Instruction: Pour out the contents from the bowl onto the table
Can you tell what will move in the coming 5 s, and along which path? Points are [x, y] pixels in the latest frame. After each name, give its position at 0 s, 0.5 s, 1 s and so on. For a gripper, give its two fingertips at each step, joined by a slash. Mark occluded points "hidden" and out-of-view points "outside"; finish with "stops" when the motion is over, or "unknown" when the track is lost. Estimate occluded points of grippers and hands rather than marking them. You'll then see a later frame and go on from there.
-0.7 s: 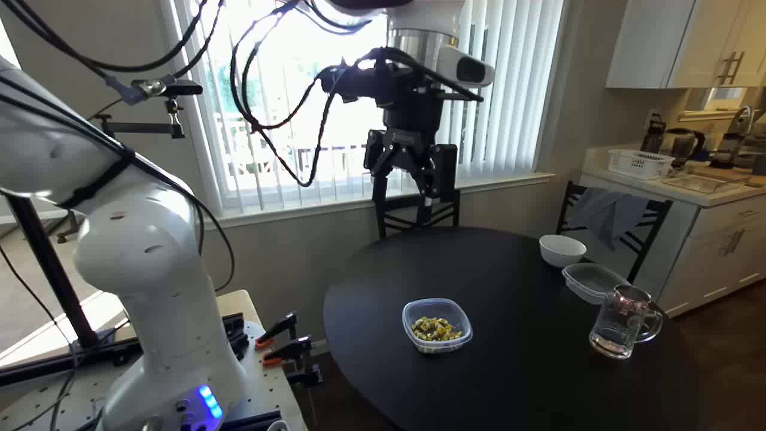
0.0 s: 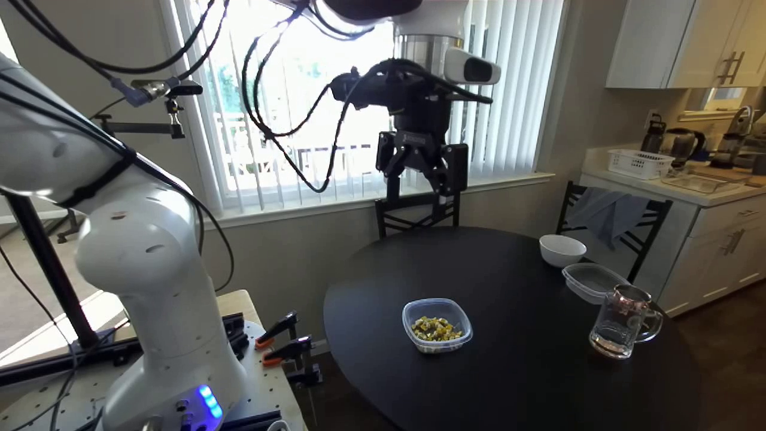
black robot gripper: [391, 201]/[437, 215] [423, 238]/[464, 255] [453, 273]/[490, 292] [461, 286]/[499, 307] [457, 291]/[489, 312] [451, 307]/[471, 330] [457, 315]/[479, 337] [457, 309]/[475, 330] [460, 306]/[478, 325] [464, 322]/[488, 337] [463, 333]/[487, 350]

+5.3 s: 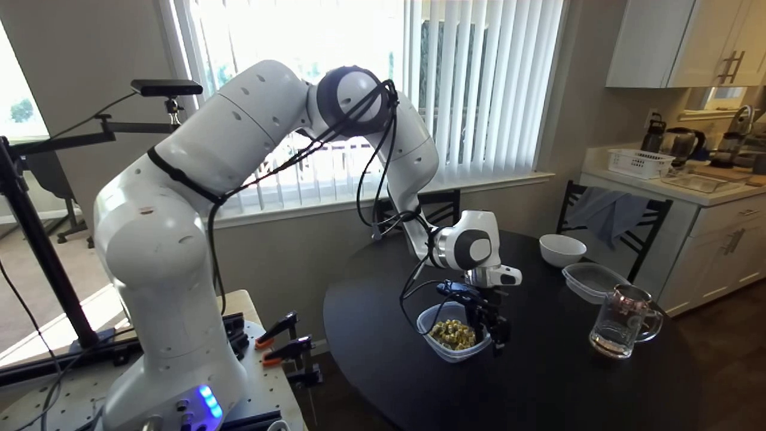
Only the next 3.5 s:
clear plastic bowl: [454, 332] [465, 327] [481, 312] [488, 296] [495, 280] [502, 265] [513, 258] [524, 250]
pile of yellow candies: [454, 334] [465, 331] [482, 318] [482, 306] [481, 295] [480, 286] [477, 290] [473, 294]
black robot gripper: [479, 340]/[497, 356] [492, 339]/[497, 347] [504, 308]/[509, 314] [503, 285]/[508, 289] [502, 262]/[508, 264] [502, 242]/[508, 243] [507, 237]/[512, 235] [511, 231]/[516, 227]

